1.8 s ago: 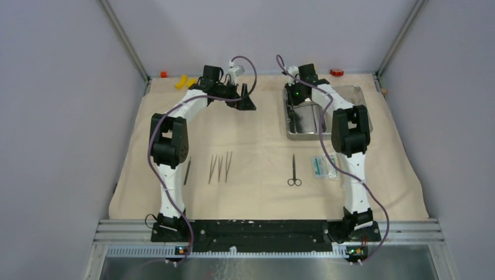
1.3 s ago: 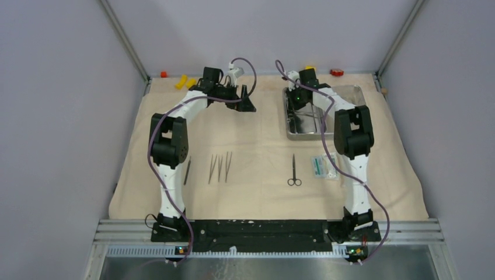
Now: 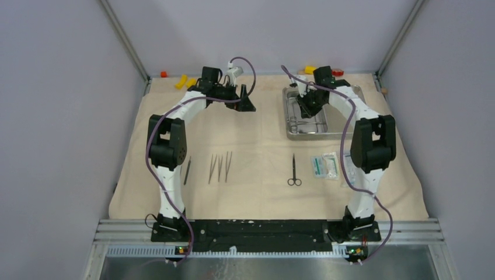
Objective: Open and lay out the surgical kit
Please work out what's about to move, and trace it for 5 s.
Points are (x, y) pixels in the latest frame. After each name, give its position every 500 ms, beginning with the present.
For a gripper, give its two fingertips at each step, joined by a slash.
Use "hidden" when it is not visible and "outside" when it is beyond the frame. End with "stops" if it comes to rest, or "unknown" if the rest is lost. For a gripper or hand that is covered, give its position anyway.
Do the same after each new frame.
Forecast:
robot's right gripper: (302, 117)/(304, 116) (315, 131)/(316, 130) (317, 126)/(318, 125) (316, 119)/(317, 119) (312, 107)/(313, 107) (303, 101)/(304, 101) (306, 107)/(308, 106) (309, 113)/(310, 112) (306, 115)/(307, 114) (302, 109)/(304, 108) (298, 105)/(300, 105)

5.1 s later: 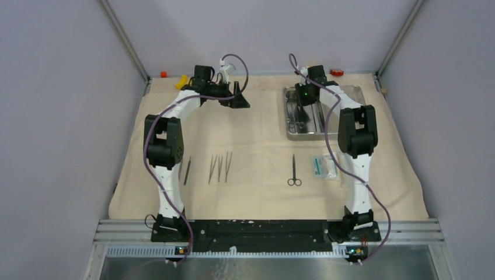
silver ring-handled forceps: (298, 118) (298, 118) (298, 118) (298, 118) (298, 116) (299, 112) (299, 112) (300, 112) (302, 111) (303, 106) (300, 105)
robot's left gripper: (240, 103)/(250, 106) (240, 104)/(250, 106) (240, 107)/(250, 109) (239, 108)/(249, 110) (239, 108)/(248, 110) (238, 108)/(248, 110) (238, 108)/(248, 110) (238, 108)/(247, 110) (236, 108)/(246, 110) (236, 106)/(246, 108) (249, 98)/(258, 99)
robot's right gripper: (298, 105)/(301, 104) (299, 104)/(303, 103) (295, 109)/(300, 108) (294, 112)/(298, 111) (295, 110)/(296, 109) (294, 106)/(297, 105) (291, 102)/(296, 100) (293, 101)/(294, 100) (294, 101)/(295, 100) (298, 92)/(298, 92) (296, 87)/(296, 87)

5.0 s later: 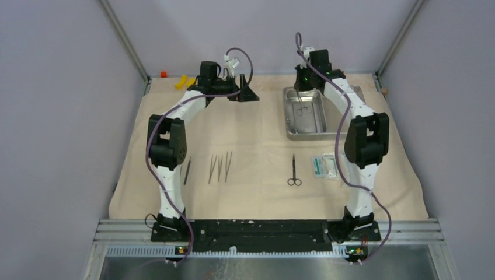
silver ring-handled forceps: (300, 104) (289, 115) (286, 117) (285, 118) (282, 122) (272, 151) (270, 164) (269, 165) (268, 168) stops
robot's left gripper: (250, 98)/(259, 99) (273, 104)/(281, 103) (281, 113)/(286, 111) (285, 113)/(286, 112) (285, 114)/(285, 114) (276, 146)/(276, 146) (274, 159)/(274, 159) (273, 159)/(273, 159) (272, 163)/(272, 163) stops
robot's right gripper: (295, 87)/(296, 87) (282, 98)/(282, 98) (279, 99)/(279, 99) (279, 100)/(279, 100) (278, 102)/(280, 102) (291, 94)/(298, 92) (293, 112)/(299, 110) (296, 124)/(301, 121) stops

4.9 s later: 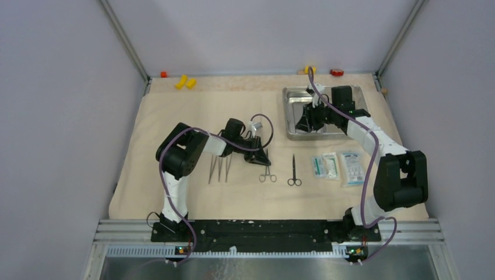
robot's left gripper: (270, 164)/(271, 164) (269, 163)/(272, 163) (266, 161)/(270, 161) (262, 153)/(269, 154) (262, 151)/(269, 153) (262, 151)/(269, 153) (262, 151)/(269, 153) (263, 152)/(269, 153) (263, 152)/(269, 153) (261, 150)/(267, 151) (254, 144)/(261, 145)
robot's right gripper: (296, 126)/(301, 123) (296, 127)/(301, 123) (296, 129)/(301, 125) (292, 154)/(296, 149) (291, 156)/(296, 151) (291, 155)/(295, 151) (292, 156)/(294, 153) (292, 155)/(292, 154) (291, 154)/(291, 154) (286, 150)/(286, 150) (280, 153)/(281, 153)

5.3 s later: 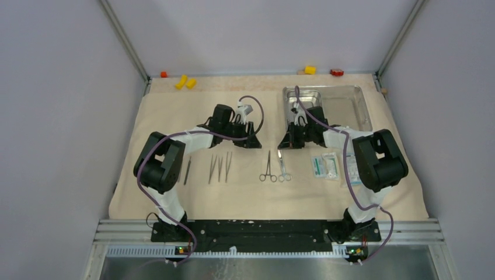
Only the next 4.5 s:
robot's left gripper: (255, 144)/(262, 146) (256, 145)/(262, 147) (256, 145)/(262, 147) (256, 145)/(262, 147) (256, 145)/(262, 147) (256, 145)/(262, 147) (248, 137)/(259, 141) (200, 101)/(219, 106) (173, 97)/(197, 102) (176, 108)/(199, 113)
robot's right gripper: (278, 147)/(278, 147) (279, 146)/(279, 146) (281, 146)/(281, 147) (281, 147)/(282, 147) (282, 148)/(283, 148) (283, 149)/(284, 149) (280, 139)/(287, 136) (289, 107)/(307, 99) (310, 105)/(334, 98) (316, 114)/(341, 105)

